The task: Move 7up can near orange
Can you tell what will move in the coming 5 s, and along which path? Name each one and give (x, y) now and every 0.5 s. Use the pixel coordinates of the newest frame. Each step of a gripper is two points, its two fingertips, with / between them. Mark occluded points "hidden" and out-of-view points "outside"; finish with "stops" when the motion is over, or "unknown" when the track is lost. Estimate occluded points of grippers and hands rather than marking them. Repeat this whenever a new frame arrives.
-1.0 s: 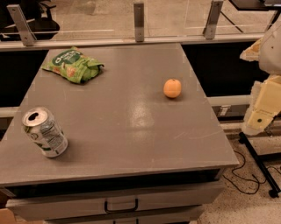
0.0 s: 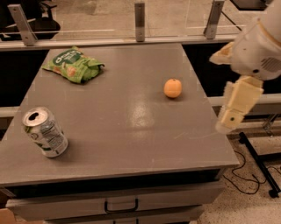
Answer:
silver and green 7up can: (45, 132) (45, 132) (45, 132) (45, 132) (45, 132) (45, 132) (45, 132) (49, 125) (63, 108) (79, 83) (99, 66)
white gripper with yellow fingers: (211, 59)/(222, 129) (166, 62)/(180, 133) (121, 65)/(139, 138) (108, 72)/(122, 145) (86, 85)/(95, 154) (66, 93)/(69, 157) (46, 102)/(44, 156) (48, 105)/(43, 142) (63, 89)/(56, 121) (80, 64)/(72, 96) (101, 48)/(92, 79)

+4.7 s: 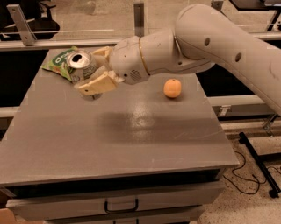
silver and green 7up can: (84, 75) (107, 62) (129, 49) (151, 39) (168, 42) (181, 49) (187, 56) (188, 61) (189, 65) (189, 71) (190, 73)
white gripper with yellow fingers: (86, 56)/(77, 87) (109, 44)/(99, 74) (131, 32)/(121, 61) (154, 23)/(143, 51) (171, 27)/(160, 52) (184, 35)/(172, 58) (190, 43)/(179, 65) (191, 48)/(180, 69) (192, 53)/(182, 73) (193, 54)/(183, 80) (198, 48)/(189, 89)

